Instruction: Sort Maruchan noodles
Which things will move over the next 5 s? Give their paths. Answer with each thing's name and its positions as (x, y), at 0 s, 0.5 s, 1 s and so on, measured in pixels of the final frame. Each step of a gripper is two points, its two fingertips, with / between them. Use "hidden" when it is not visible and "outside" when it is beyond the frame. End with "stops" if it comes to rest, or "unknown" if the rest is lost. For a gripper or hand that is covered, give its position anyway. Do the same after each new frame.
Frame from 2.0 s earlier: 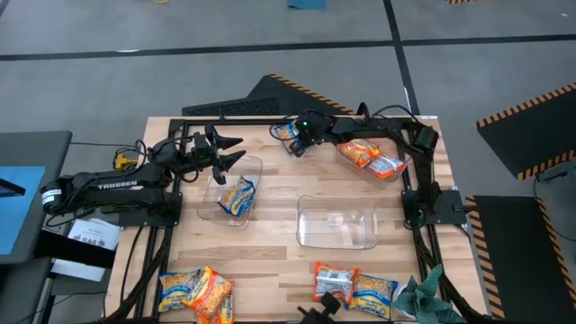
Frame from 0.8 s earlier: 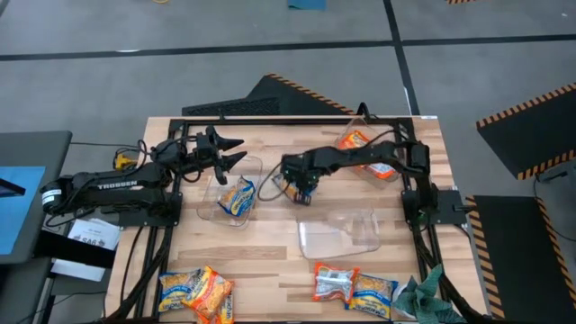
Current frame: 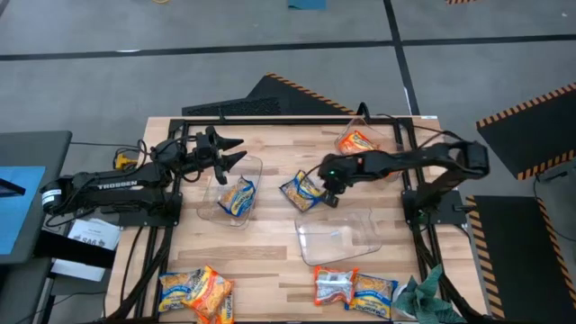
blue noodle packet: (301, 191) (298, 191) (300, 185) (299, 180) (297, 176) (302, 169) (305, 164) (305, 164) (305, 162) (302, 157) (287, 160)
robot's right gripper: (321, 188)/(321, 187) (305, 194)/(307, 187) (301, 191)/(306, 179) (303, 183)/(309, 170) (304, 180)/(308, 172) (309, 171)/(309, 171) (304, 160)/(304, 160) (300, 179)/(303, 168) (302, 176)/(303, 161) (306, 177)/(308, 163) (309, 165)/(309, 164)

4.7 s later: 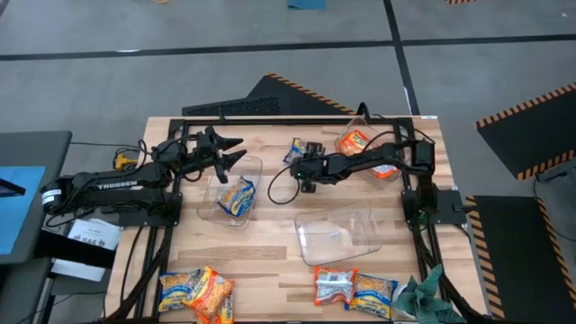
blue noodle packet: (301, 155) (278, 163) (256, 171) (236, 183) (226, 198) (224, 202) stops
robot's left gripper: (243, 140)/(246, 149) (242, 136)/(244, 146) (238, 133)/(240, 144) (235, 131)/(237, 142) (237, 132)/(239, 143) (243, 142)/(245, 153) (243, 143)/(245, 154) (241, 219)/(235, 228) (219, 254)/(219, 255) (186, 283)/(186, 283) (180, 292)/(180, 292)
robot's right gripper: (308, 171)/(309, 163) (302, 164)/(302, 163) (265, 181)/(265, 180) (239, 188)/(239, 186) (245, 191)/(245, 175) (297, 185)/(298, 169) (308, 181)/(310, 165) (305, 185)/(306, 169) stops

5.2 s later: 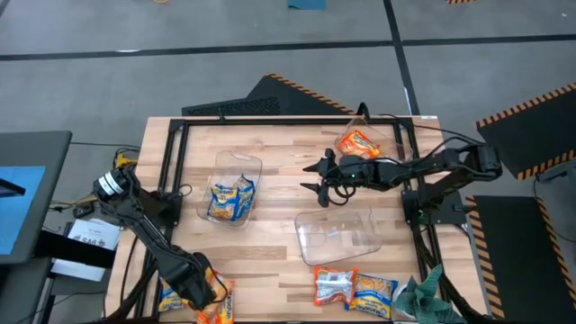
blue noodle packet: (223, 202) (223, 202) (233, 195) (249, 187) stops
blue noodle packet: (237, 197) (237, 197) (248, 187) (258, 178) stops
blue noodle packet: (182, 291) (194, 277) (229, 251) (237, 242) (244, 244) (245, 244) (243, 245) (242, 246) (244, 215) (246, 184) (248, 154)
orange noodle packet: (209, 292) (222, 293) (245, 290) (259, 292) stops
orange noodle packet: (215, 305) (223, 306) (234, 300) (242, 287) stops
clear plastic container: (230, 189) (230, 189) (239, 181) (251, 171) stops
robot's left gripper: (181, 289)/(181, 289) (204, 268)/(204, 268) (236, 247)/(236, 247) (246, 239)/(246, 239) (238, 245)/(239, 248) (233, 238)/(236, 251) (232, 240)/(235, 252) (232, 240)/(234, 253) (231, 241)/(231, 241) (233, 232)/(233, 232) (240, 165)/(240, 165)

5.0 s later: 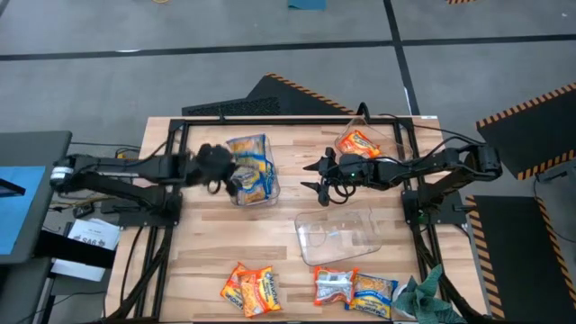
robot's left gripper: (240, 165)/(240, 165) (239, 155)/(243, 159) (257, 168)/(259, 179) (257, 192)/(257, 203) (256, 192)/(256, 204) (253, 204)/(252, 215) (251, 208)/(250, 220) stops
robot's right gripper: (301, 183)/(303, 168) (301, 183)/(303, 168) (304, 189)/(306, 174) (322, 235)/(320, 219) (337, 296)/(333, 278) (354, 303)/(350, 285) (346, 299)/(342, 280) (341, 298)/(338, 280) (340, 296)/(338, 278) (341, 291)/(339, 280) (336, 289)/(336, 288)

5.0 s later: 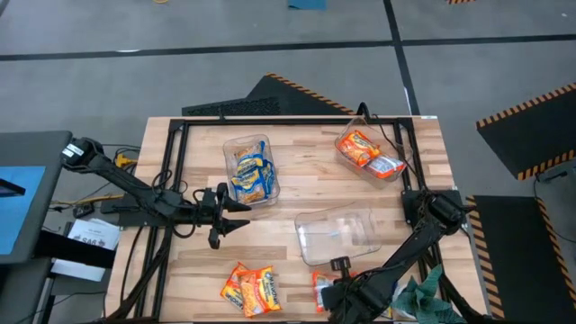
orange and white noodle packet: (334, 290) (330, 288) (351, 247) (353, 237) (352, 235) (351, 237) stops
orange noodle packet: (242, 287) (242, 287) (242, 287) (242, 287) (242, 287) (242, 287) (242, 287) (242, 287) (242, 286) (242, 286) (242, 275)
robot's left gripper: (252, 208)/(250, 220) (252, 209)/(250, 221) (252, 209)/(250, 221) (252, 209)/(250, 221) (252, 208)/(250, 221) (252, 208)/(250, 221) (252, 208)/(250, 221) (269, 262)/(262, 275) (269, 289)/(263, 302) (262, 277)/(259, 290) (261, 279)/(259, 291)
robot's right gripper: (336, 289)/(336, 288) (337, 278)/(337, 278) (355, 246)/(355, 245) (358, 232)/(358, 232) (356, 232)/(356, 230) (353, 230)/(353, 227) (336, 229)/(339, 215) (337, 234)/(339, 219) stops

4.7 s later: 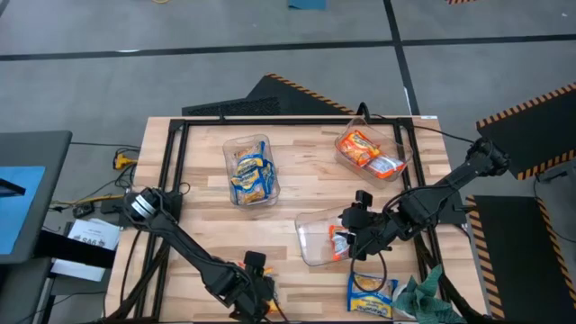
orange noodle packet: (259, 292) (263, 273) (266, 254) (271, 226) (288, 221) (313, 229) (324, 232) (326, 240) (319, 241) stops
orange noodle packet: (242, 285) (241, 267) (241, 249) (239, 243) (238, 244) (238, 244) (238, 244) (238, 244) hidden (239, 240) (239, 240)
robot's left gripper: (262, 280)/(259, 293) (258, 275)/(257, 280) (260, 250)/(260, 250) (265, 229)/(265, 229) (279, 213)/(279, 213) (319, 223)/(319, 223) (323, 226)/(323, 227) (322, 220)/(322, 230) (276, 222)/(278, 234) (246, 243)/(248, 253) (248, 251)/(249, 261)

